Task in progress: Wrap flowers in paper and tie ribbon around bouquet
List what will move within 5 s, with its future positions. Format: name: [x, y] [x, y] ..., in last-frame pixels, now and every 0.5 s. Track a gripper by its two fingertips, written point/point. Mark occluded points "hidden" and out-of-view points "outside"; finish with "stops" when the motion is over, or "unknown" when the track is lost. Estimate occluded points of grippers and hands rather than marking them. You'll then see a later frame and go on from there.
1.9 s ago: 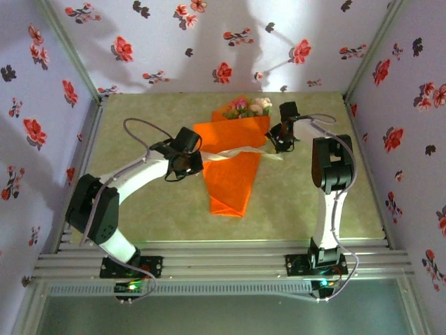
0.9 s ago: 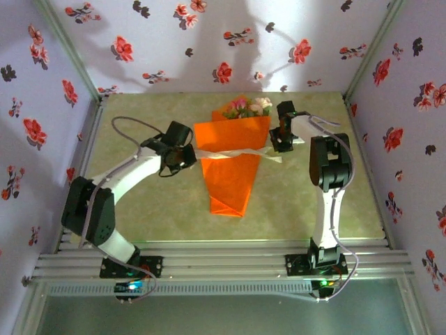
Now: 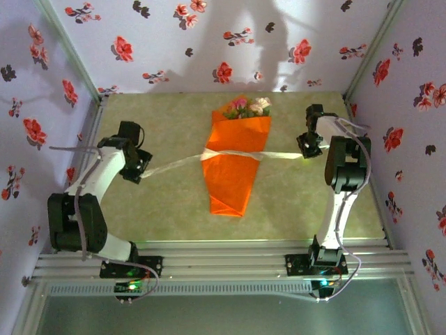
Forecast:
cream ribbon: [227, 154] [227, 154] [227, 154] [229, 153] [232, 153] [233, 152] [233, 152] [233, 152] [234, 152] stops
robot's left gripper: [139, 177]/[146, 163] [183, 172]/[185, 155] [194, 170]/[193, 154] [197, 165]/[196, 154] [193, 155]/[193, 155] [171, 149]/[171, 149] [160, 159]/[159, 159] [186, 161]/[183, 143] [205, 157]/[205, 151] [211, 147]/[211, 147] [212, 147]/[212, 146]
robot's right gripper: [304, 154]/[305, 156] [296, 142]/[301, 153] [268, 148]/[272, 161] [267, 152]/[269, 162] [270, 159]/[270, 160] [297, 151]/[297, 151] [305, 153]/[305, 154] [306, 155]/[306, 155] [305, 155]/[305, 156] [291, 149]/[292, 160] [266, 150]/[266, 163]

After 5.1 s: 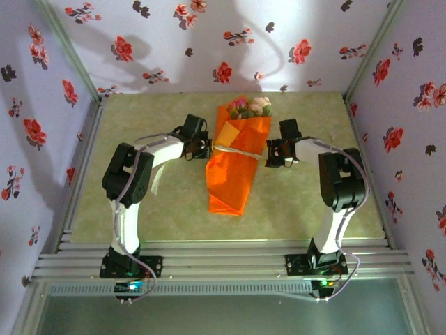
flower bouquet in orange paper: [236, 154] [236, 154] [236, 152] [233, 147] [231, 154] [229, 156] [227, 158] [227, 160] [226, 162] [235, 166] [235, 166]
cream ribbon: [238, 153] [238, 153] [237, 147] [234, 146] [232, 153] [230, 154] [228, 157] [227, 159] [226, 161] [234, 166] [236, 168]
robot's left gripper: [212, 147]/[212, 146] [213, 146]/[213, 146] [201, 141]/[201, 141] [174, 148]/[174, 148] [164, 158]/[164, 158] [159, 160]/[158, 160] [156, 164]/[156, 164] [152, 166]/[152, 166] [152, 169]/[152, 169] [172, 162]/[172, 162] [192, 152]/[192, 152]
robot's right gripper: [266, 150]/[265, 162] [263, 157]/[263, 158] [274, 140]/[274, 141] [291, 138]/[291, 138] [296, 145]/[296, 145] [296, 145]/[295, 146] [296, 147]/[295, 147] [296, 149]/[295, 150] [296, 150]/[295, 151] [303, 157]/[303, 158] [300, 177]/[300, 178]

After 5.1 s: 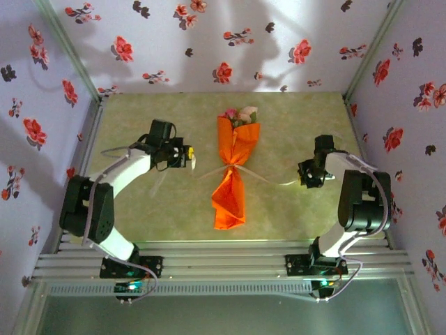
cream ribbon: [237, 169] [237, 170] [237, 171] [237, 171] [238, 170] [239, 170] [242, 170] [246, 170] [245, 170] [239, 165] [231, 159]
robot's left gripper: [191, 153]/[191, 152] [164, 182]/[169, 165] [174, 192]/[181, 174] [184, 196]/[187, 183] [187, 187]/[187, 186] [213, 153]/[213, 153] [231, 144]/[231, 144] [241, 142]/[242, 141] [238, 142]/[238, 142] [233, 140]/[234, 140] [229, 155]/[229, 155]
robot's right gripper: [300, 178]/[300, 180] [297, 174]/[299, 178] [295, 173]/[297, 177] [294, 171]/[296, 175] [295, 172]/[296, 176] [299, 169]/[301, 173] [312, 164]/[316, 170] [331, 149]/[337, 157] [327, 162]/[336, 169] [318, 146]/[318, 146] [230, 113]/[230, 113]

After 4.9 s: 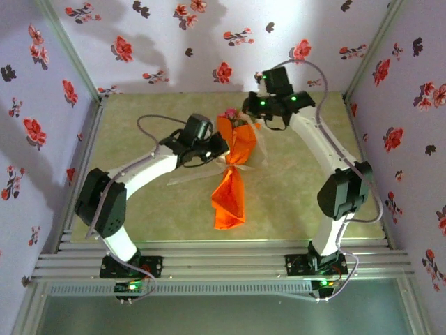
cream ribbon: [232, 159] [224, 156] [217, 165] [216, 164] [215, 169] [214, 171] [214, 170] [214, 170] [215, 169] [218, 165] [221, 162]
robot's left gripper: [228, 148]/[228, 148] [236, 165]/[236, 165] [242, 166]/[243, 166] [243, 169]/[243, 169] [225, 150]/[225, 150] [217, 143]/[218, 143] [212, 141]/[212, 140] [213, 140]/[213, 140] [213, 139]/[213, 139] [212, 139]/[212, 139] [221, 138]/[221, 138]
robot's right gripper: [245, 109]/[245, 109] [191, 119]/[192, 119] [179, 169]/[180, 169] [181, 165]/[191, 166] [232, 122]/[242, 126] [219, 167]/[227, 167] [201, 173]/[212, 173] [185, 190]/[197, 188] [194, 191]/[195, 191] [213, 149]/[214, 149] [234, 144]/[235, 144]

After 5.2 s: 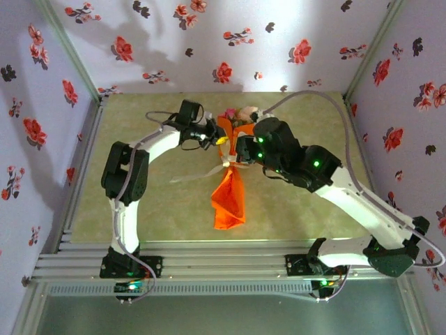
cream ribbon: [222, 162] [224, 163] [230, 166] [232, 169] stops
robot's left gripper: [227, 138]/[227, 137] [228, 141]/[228, 141] [227, 141]/[227, 141] [223, 144]/[223, 144] [216, 150]/[216, 149] [207, 157]/[214, 149] [216, 166]/[224, 153] [224, 166]/[230, 153] [221, 171]/[227, 157] [224, 173]/[230, 160] [225, 172]/[231, 159]
robot's right gripper: [239, 142]/[240, 142] [251, 144]/[251, 144] [288, 157]/[288, 157] [286, 175]/[291, 180] [257, 174]/[261, 185] [242, 155]/[243, 162] [241, 158]/[242, 165] [241, 160]/[241, 165] [241, 161]/[241, 162] stops

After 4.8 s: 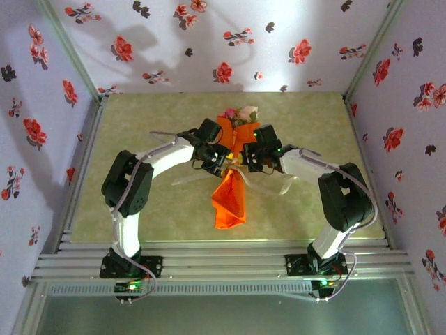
robot's left gripper: [225, 172]/[230, 159] [225, 170]/[230, 160] [225, 166]/[230, 154] [221, 170]/[227, 156] [225, 170]/[231, 156] [227, 171]/[232, 160] [228, 168]/[230, 163] [227, 166]/[228, 162] [228, 163]/[229, 160] [230, 160]/[230, 159] [231, 158]/[232, 157]

